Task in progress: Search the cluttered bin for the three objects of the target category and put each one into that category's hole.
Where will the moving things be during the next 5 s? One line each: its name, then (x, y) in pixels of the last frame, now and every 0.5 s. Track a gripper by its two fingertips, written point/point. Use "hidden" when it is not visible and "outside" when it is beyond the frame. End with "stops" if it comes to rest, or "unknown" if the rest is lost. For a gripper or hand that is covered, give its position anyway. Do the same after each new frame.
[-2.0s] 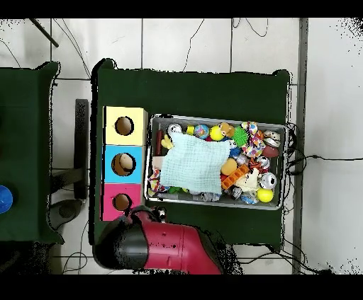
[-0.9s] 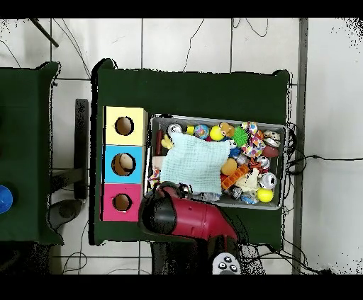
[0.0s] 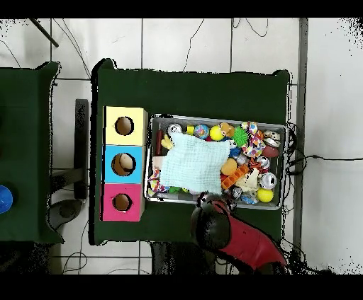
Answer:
gripper: (210, 193)/(221, 197) (218, 204)/(229, 208) (223, 212)/(233, 217) (231, 217)/(241, 222) (230, 220)/(240, 225) (227, 221)/(237, 226) (228, 219)/(237, 224) (236, 218)/(245, 223) (246, 213)/(255, 218) stops

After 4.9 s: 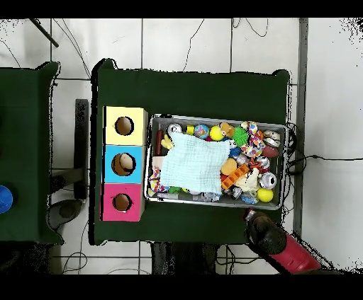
gripper: (249, 211)/(258, 217) (248, 212)/(256, 218) (247, 211)/(257, 216) (251, 210)/(261, 215) (258, 201)/(268, 206) (261, 186)/(271, 191) (257, 173)/(267, 177) (254, 174)/(264, 178) (253, 176)/(263, 180) (251, 183)/(261, 187) (245, 190)/(254, 195)

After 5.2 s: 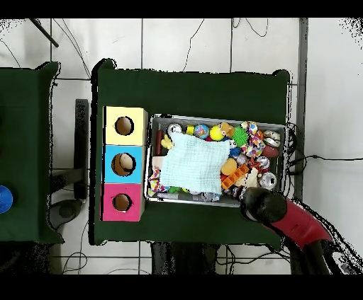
gripper: (242, 193)/(251, 197) (240, 196)/(250, 201) (243, 197)/(253, 201) (248, 198)/(258, 202) (249, 197)/(259, 202) (249, 195)/(259, 200) (250, 193)/(260, 198) (250, 186)/(259, 190) (248, 185)/(258, 189) (247, 187)/(256, 191) (246, 190)/(251, 192)

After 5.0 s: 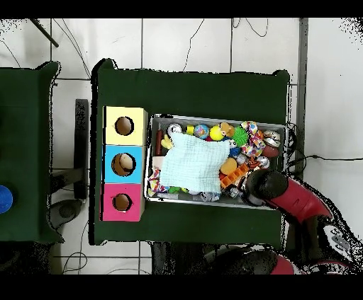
gripper: (246, 190)/(251, 192) (243, 190)/(243, 190) (239, 188)/(240, 189) (239, 189)/(242, 190) (241, 190)/(245, 192) (250, 189)/(252, 191) (254, 190)/(254, 190) (247, 194)/(248, 195) (241, 195)/(251, 200) (242, 192)/(252, 197) (240, 193)/(250, 197)

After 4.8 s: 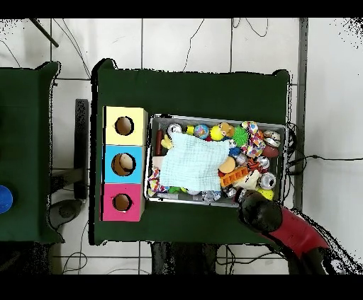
gripper: (242, 192)/(252, 196) (238, 194)/(248, 198) (238, 195)/(248, 199) (239, 198)/(249, 202) (243, 200)/(253, 204) (247, 197)/(257, 201) (249, 194)/(259, 199) (245, 191)/(255, 195) stops

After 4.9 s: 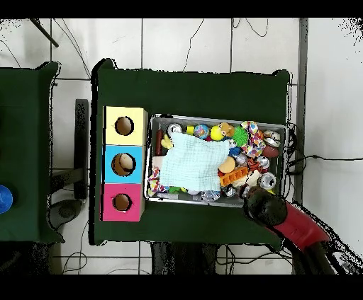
crushed blue can: hidden hidden hidden hidden hidden hidden hidden hidden (240, 191) (239, 186) (228, 176)
gripper: (246, 189)/(255, 193) (246, 185)/(255, 190) (244, 182)/(252, 188) (239, 187)/(247, 194) (235, 189)/(243, 196) (241, 191)/(245, 194) (243, 191)/(246, 194) (242, 193)/(245, 195) (242, 194)/(245, 197) (244, 183)/(247, 187) (226, 175)/(230, 178)

